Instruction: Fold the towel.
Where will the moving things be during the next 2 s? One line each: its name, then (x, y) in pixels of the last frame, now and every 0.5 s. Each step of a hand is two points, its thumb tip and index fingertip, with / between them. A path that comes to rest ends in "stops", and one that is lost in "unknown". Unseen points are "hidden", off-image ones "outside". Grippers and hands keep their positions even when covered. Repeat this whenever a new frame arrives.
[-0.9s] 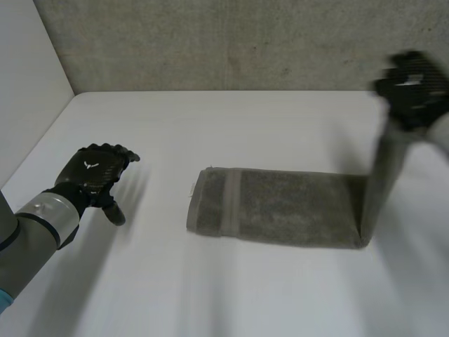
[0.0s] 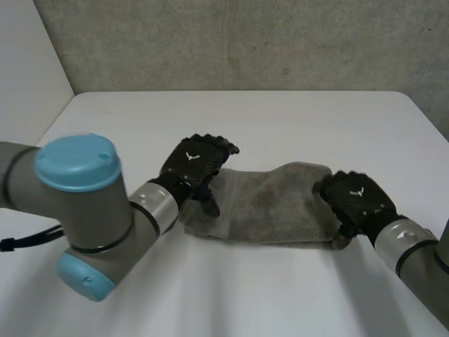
gray towel: (264, 204) (272, 207) (241, 210) (241, 212) (241, 215)
left robot hand: (215, 214)/(237, 151) (206, 249)/(215, 189) (148, 194)/(144, 130) (172, 216)/(172, 155) (195, 238)/(201, 180)
right robot hand: (337, 245)/(314, 189) (354, 222)/(344, 204) (219, 203)/(205, 187) (247, 223)/(237, 188) (276, 244)/(269, 189)

